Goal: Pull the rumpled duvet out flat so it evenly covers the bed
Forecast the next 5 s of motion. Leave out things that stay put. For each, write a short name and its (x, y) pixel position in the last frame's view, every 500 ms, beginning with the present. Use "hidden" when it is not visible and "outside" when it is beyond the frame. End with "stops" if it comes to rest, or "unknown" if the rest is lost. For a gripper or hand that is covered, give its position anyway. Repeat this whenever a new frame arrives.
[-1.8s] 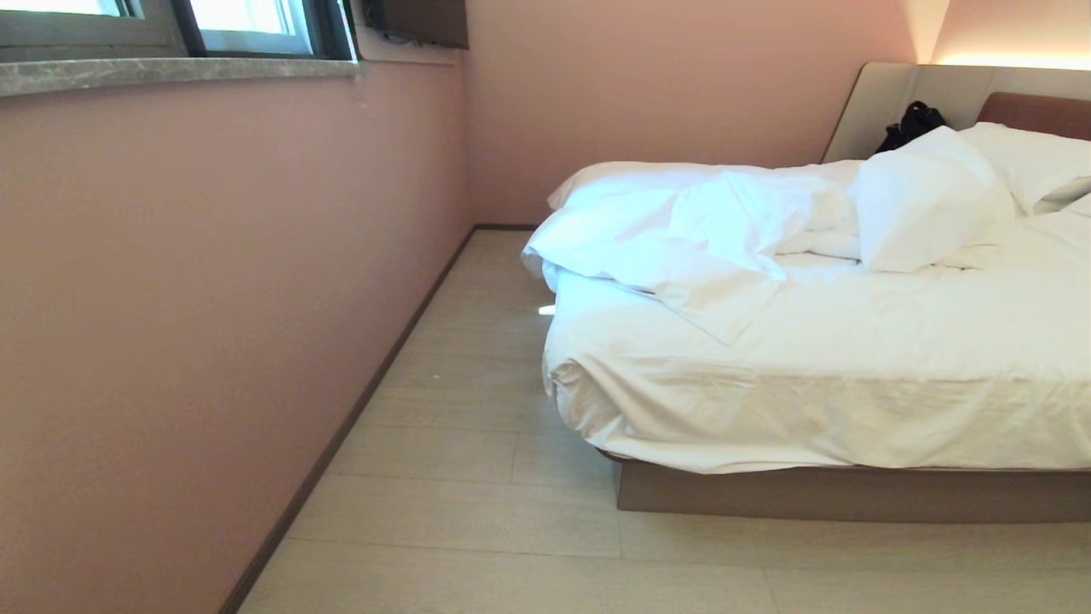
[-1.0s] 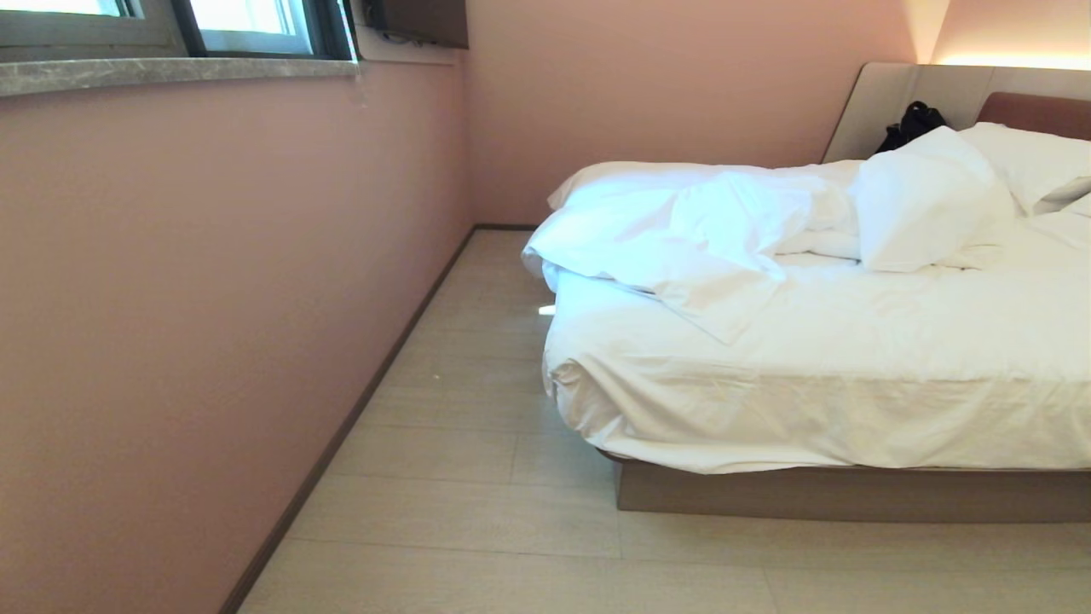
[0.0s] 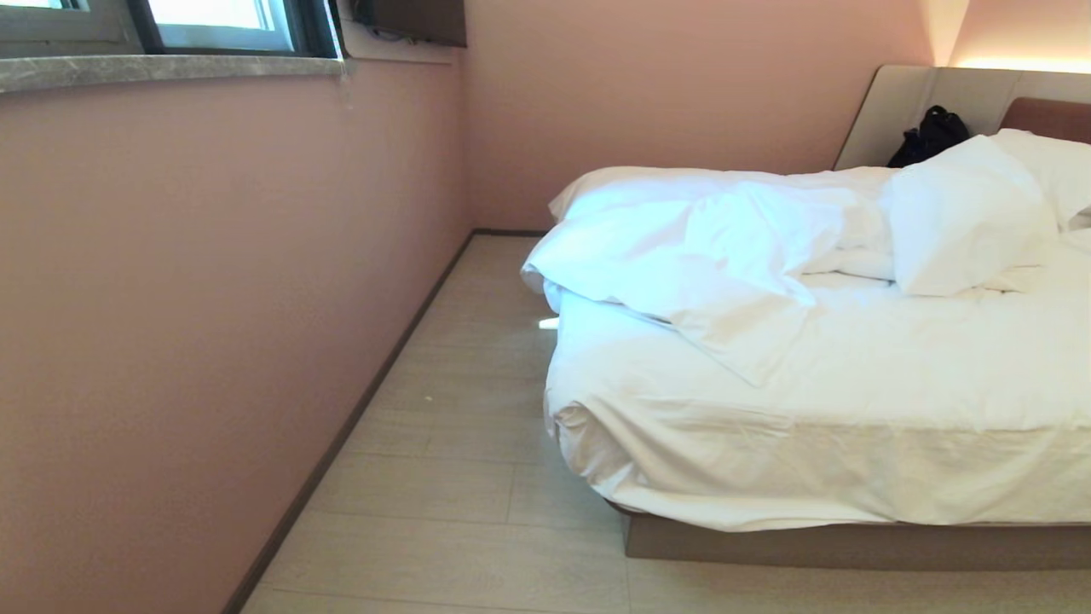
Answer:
white duvet: (786, 242) (803, 258) (807, 262) (811, 273) (815, 289) (817, 295) (817, 295) (813, 281) (813, 280) (803, 280) (772, 280)

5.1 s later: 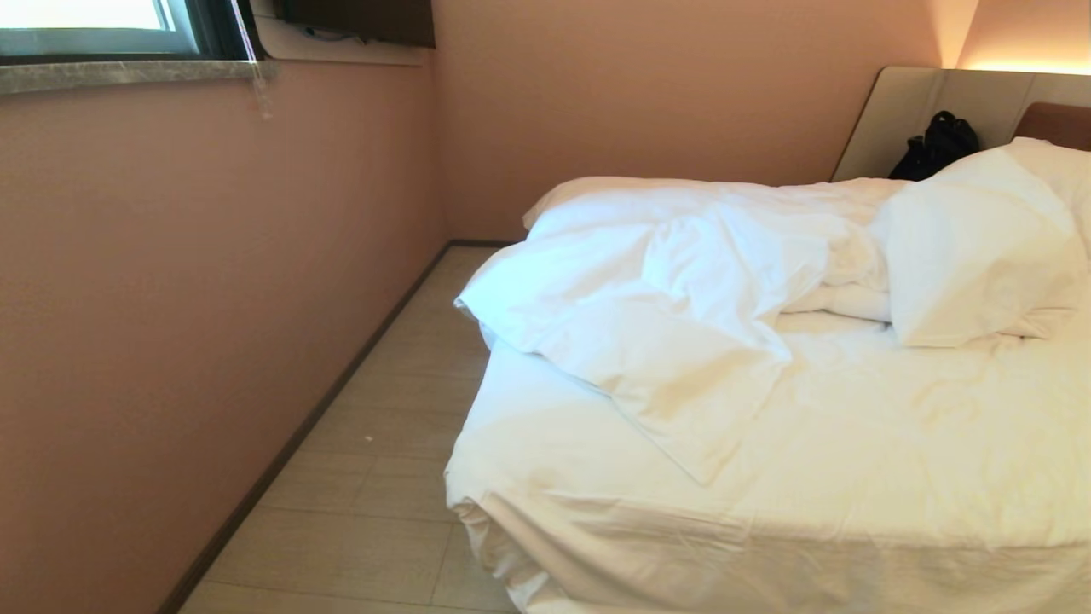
white duvet: (764, 280) (723, 280) (678, 280) (633, 280) (589, 280) (550, 280) (514, 280) (479, 280) (445, 281) (409, 283) (384, 287)

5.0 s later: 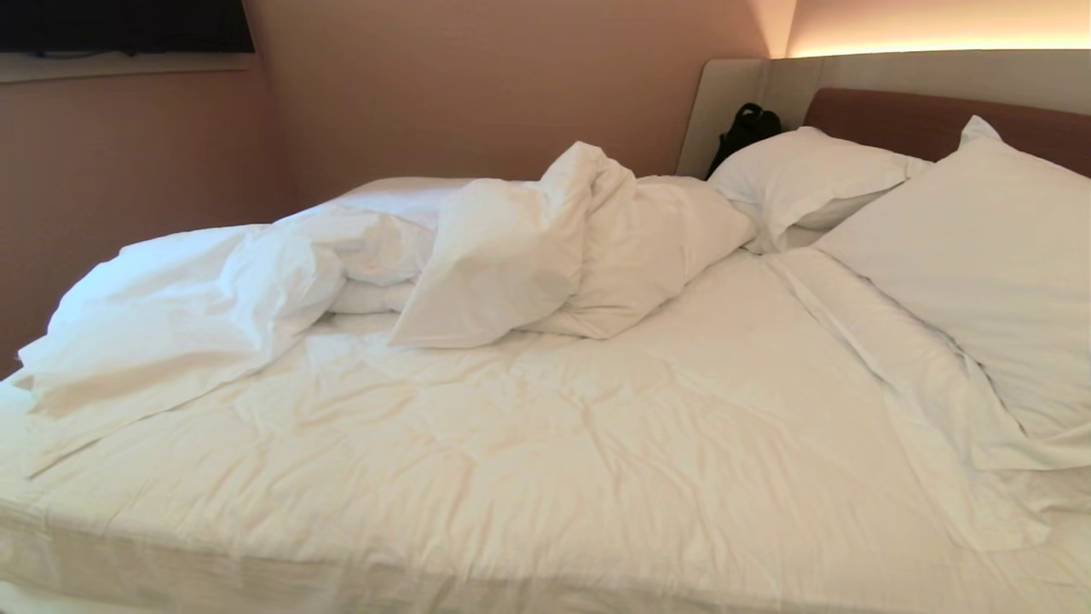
white duvet: (384, 287) (390, 285) (390, 285) (390, 285) (390, 285) (393, 284) (413, 281) stops

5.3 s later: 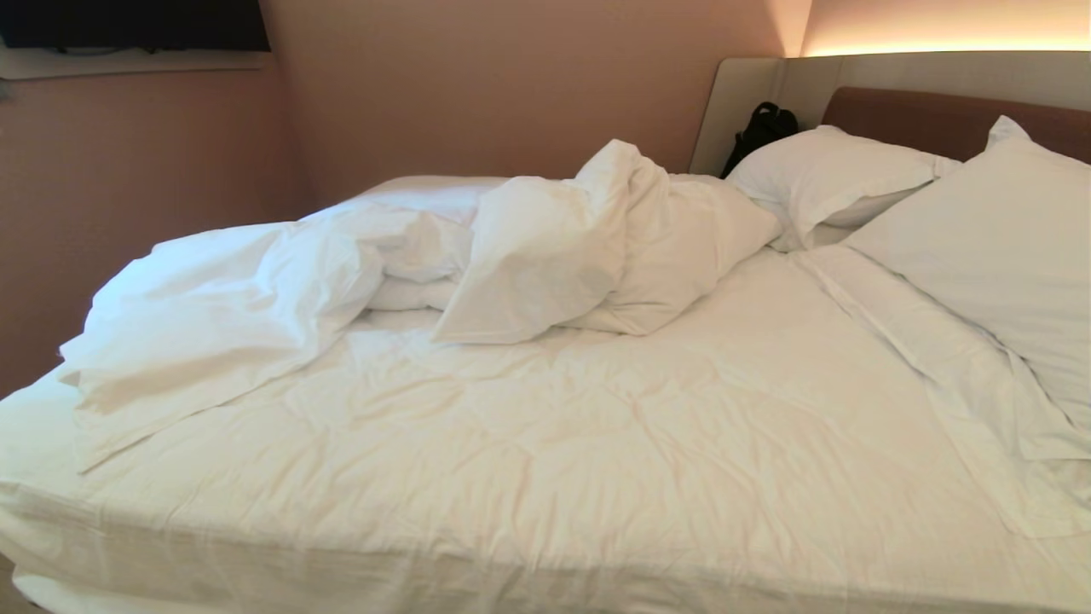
robot's left gripper: outside outside (217, 365) (369, 308) (413, 311) (421, 327) (430, 327) (441, 333) (456, 332) (454, 340) (454, 341)

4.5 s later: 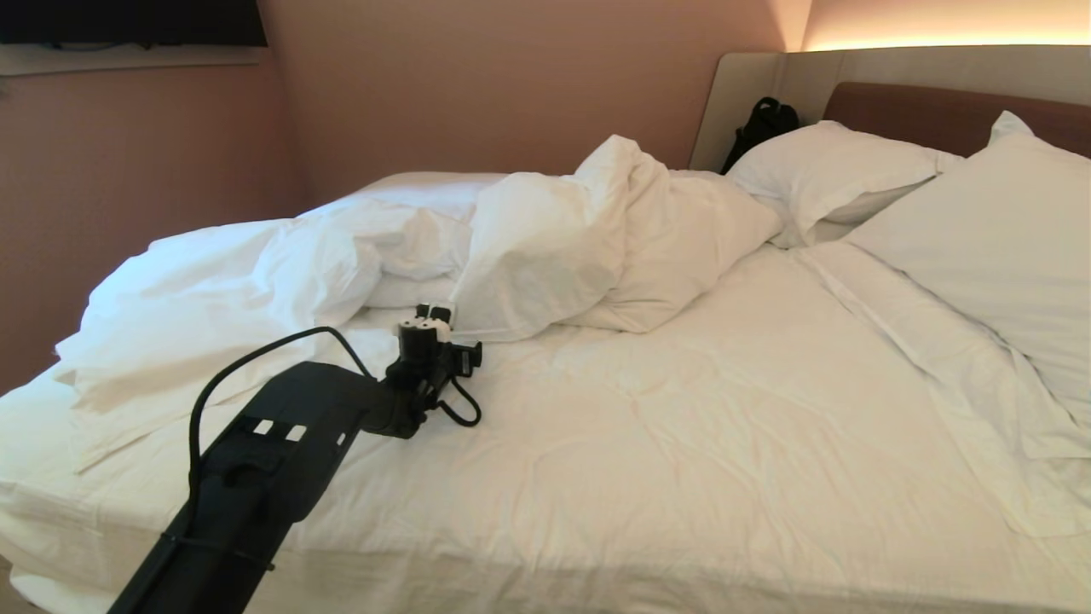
white duvet: (416, 281) (416, 280) (416, 279) (417, 278) (423, 280) (437, 291) (452, 304) (459, 311) stops
robot's left gripper: (454, 340) (454, 340) (456, 323) (474, 304) (536, 306) (609, 338) (696, 389) (771, 449) (771, 462) (685, 370) (413, 212)

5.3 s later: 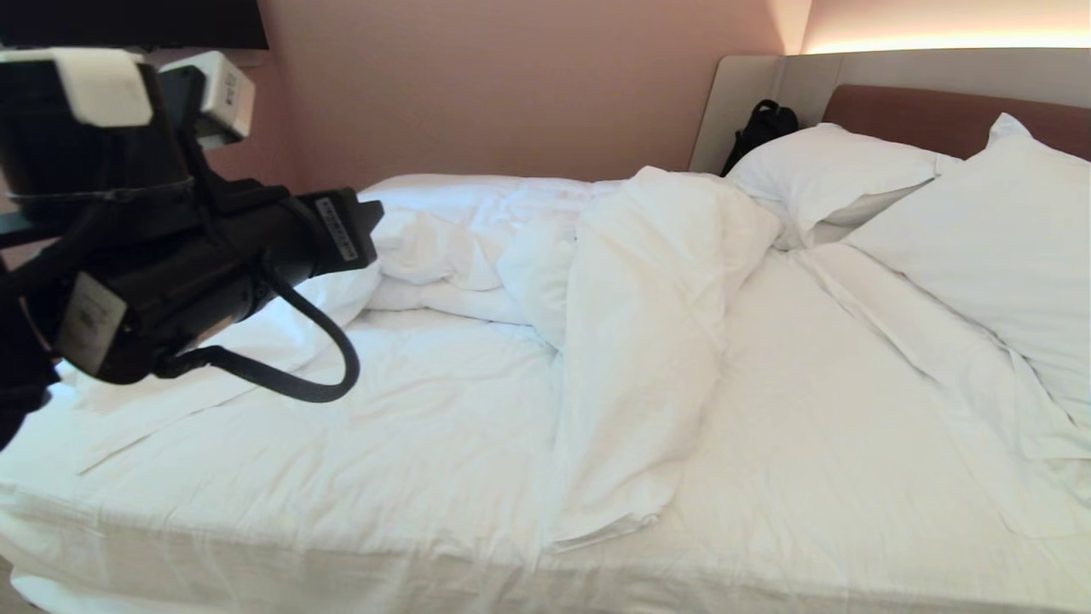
robot's left gripper: (342, 211) (150, 219) outside outside outside outside outside outside stops

